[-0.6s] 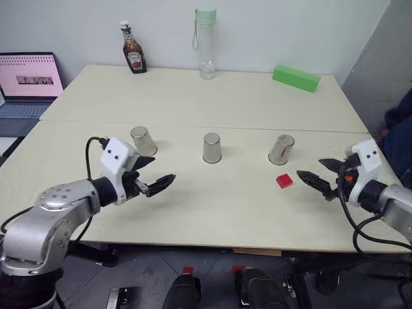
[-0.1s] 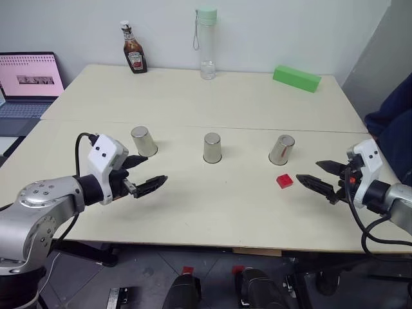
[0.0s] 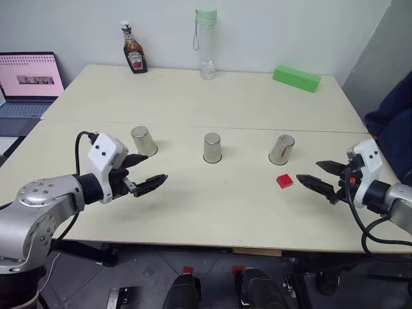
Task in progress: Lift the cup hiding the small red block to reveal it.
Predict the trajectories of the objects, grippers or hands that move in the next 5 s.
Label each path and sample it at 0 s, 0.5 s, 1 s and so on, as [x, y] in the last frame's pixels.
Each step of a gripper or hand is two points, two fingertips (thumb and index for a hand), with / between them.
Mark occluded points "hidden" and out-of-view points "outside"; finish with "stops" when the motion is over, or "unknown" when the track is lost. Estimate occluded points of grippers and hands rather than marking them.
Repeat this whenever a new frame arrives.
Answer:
steel cup: [281, 150] [281, 150] [281, 150] [282, 154] [286, 167] [285, 153] [274, 152] [249, 150] [224, 148] stops
steel cup: [212, 148] [212, 148] [212, 148] [212, 148] [212, 148] [212, 148] [223, 149] [252, 151] [281, 152] [287, 153] [289, 153]
left gripper: [168, 175]/[149, 156] [169, 175]/[150, 156] [170, 175]/[152, 156] [171, 175]/[153, 156] [170, 175]/[152, 156] [170, 175]/[152, 156] [170, 175]/[152, 155] [171, 175]/[153, 155] [171, 176]/[154, 156] [181, 172]/[163, 153] [220, 155]/[201, 141]
right gripper: [296, 175]/[315, 163] [296, 177]/[316, 165] [296, 179]/[316, 167] [296, 180]/[316, 167] [296, 179]/[316, 167] [295, 178]/[316, 166] [295, 177]/[316, 165] [295, 177]/[315, 164] [295, 176]/[315, 164] [288, 176]/[308, 162] [265, 172]/[286, 155]
hand on the left: outside outside [307, 143]/[269, 136] [294, 156]/[271, 158] [298, 170]/[276, 172] [295, 159]/[273, 158] [285, 160]/[262, 156] [261, 160]/[237, 149] [237, 161]/[212, 142] [294, 118]/[283, 118] outside
hand on the right: outside outside outside outside outside outside [223, 144]/[211, 156] [253, 149]/[241, 160] [283, 154]/[270, 164] [377, 167]/[367, 176] outside

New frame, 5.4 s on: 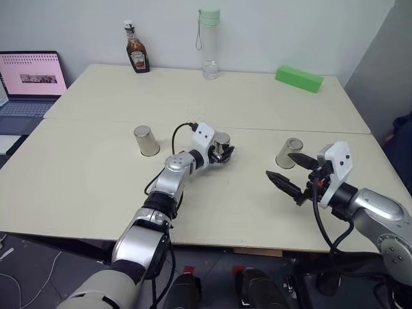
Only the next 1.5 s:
steel cup: [221, 148] [212, 135] [186, 154] [183, 155]
left gripper: [234, 147]/[216, 137] [225, 131]/[206, 125] [198, 147]/[178, 142] [192, 156]/[171, 147]

